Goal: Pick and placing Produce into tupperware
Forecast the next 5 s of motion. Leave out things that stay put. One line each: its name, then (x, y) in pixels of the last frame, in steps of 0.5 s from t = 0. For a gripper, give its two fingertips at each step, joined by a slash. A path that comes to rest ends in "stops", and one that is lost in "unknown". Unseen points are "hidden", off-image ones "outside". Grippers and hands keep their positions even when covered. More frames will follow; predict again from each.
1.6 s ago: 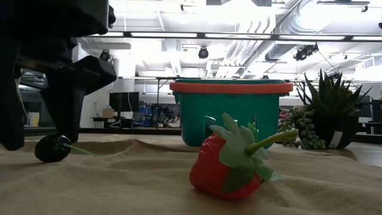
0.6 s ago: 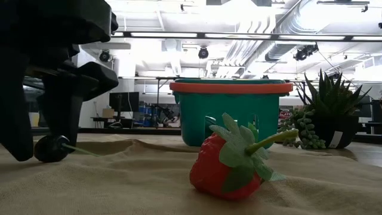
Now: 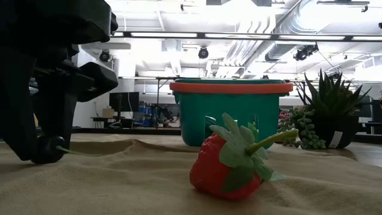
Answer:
dark cherry: (48, 149) hidden hidden hidden hidden (242, 20) (218, 52) (211, 78) hidden hidden hidden
robot's left gripper: (67, 162)/(45, 166) (92, 137)/(70, 138) (172, 55)/(165, 47) outside outside (242, 27)/(248, 19) (219, 58)/(223, 53) (213, 81)/(216, 77) (213, 95)/(216, 92) (213, 103)/(216, 101) (213, 104)/(215, 102)

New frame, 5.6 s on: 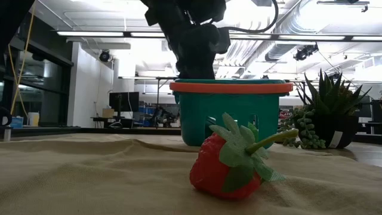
robot's left gripper: (214, 104)/(217, 100) (226, 30)/(226, 25) outside outside outside outside outside outside outside outside outside
robot's right gripper: outside outside outside outside outside outside outside outside/(226, 7) (267, 29)/(288, 59) (275, 42)/(292, 67) (245, 33)/(275, 60)

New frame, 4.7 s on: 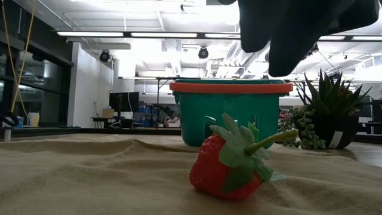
red strawberry: (230, 162) (230, 162) (230, 162) (230, 162) (230, 162) (230, 162) (230, 162) (229, 162) (222, 161) (215, 160) (180, 127)
robot's right gripper: (261, 48)/(283, 71) (246, 29)/(269, 59) (309, 86)/(316, 110) (264, 115)/(278, 128) (264, 138)/(278, 150) (262, 140)/(271, 147) (267, 140)/(275, 147) (269, 167)/(278, 172) (260, 165)/(269, 170) (259, 166)/(259, 166) (248, 161)/(248, 161)

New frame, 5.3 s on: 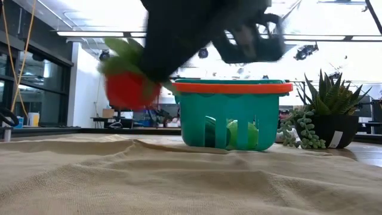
red strawberry: (133, 79) (101, 31) (137, 6) (188, 4) hidden hidden hidden (220, 8) (224, 6) (230, 1) (236, 3)
robot's right gripper: (164, 78)/(164, 78) (108, 27)/(108, 27) (136, 4)/(136, 4) (192, 4)/(192, 4) (217, 4)/(217, 4) (213, 8)/(213, 8) outside (222, 12)/(222, 12) (230, 10)/(230, 10) outside outside

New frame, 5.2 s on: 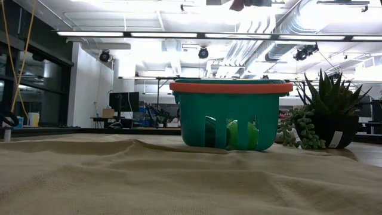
red strawberry: (238, 4) (235, 42) (227, 69) hidden (215, 111) (214, 111) (214, 112) hidden hidden hidden hidden
robot's right gripper: (248, 4)/(248, 4) (253, 49)/(253, 49) (239, 70)/(239, 70) (232, 97)/(232, 97) (230, 114)/(230, 114) (224, 114)/(224, 114) (223, 115)/(223, 115) (225, 114)/(224, 116) (208, 51)/(207, 55) outside outside

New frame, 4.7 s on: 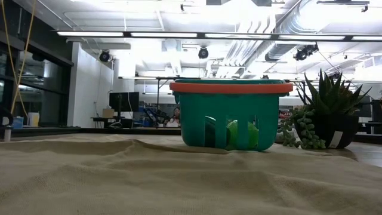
robot's left gripper: outside outside outside outside (97, 6)/(97, 6) (100, 26)/(100, 26) (103, 35)/(103, 35) (105, 38)/(105, 38) (103, 49)/(103, 49) (98, 46)/(98, 46) (95, 53)/(95, 53)
robot's right gripper: outside outside outside outside outside (309, 0)/(309, 0) (308, 3)/(308, 3) (309, 2)/(309, 2) (309, 7)/(309, 7) (307, 9)/(307, 9) (308, 38)/(308, 38)

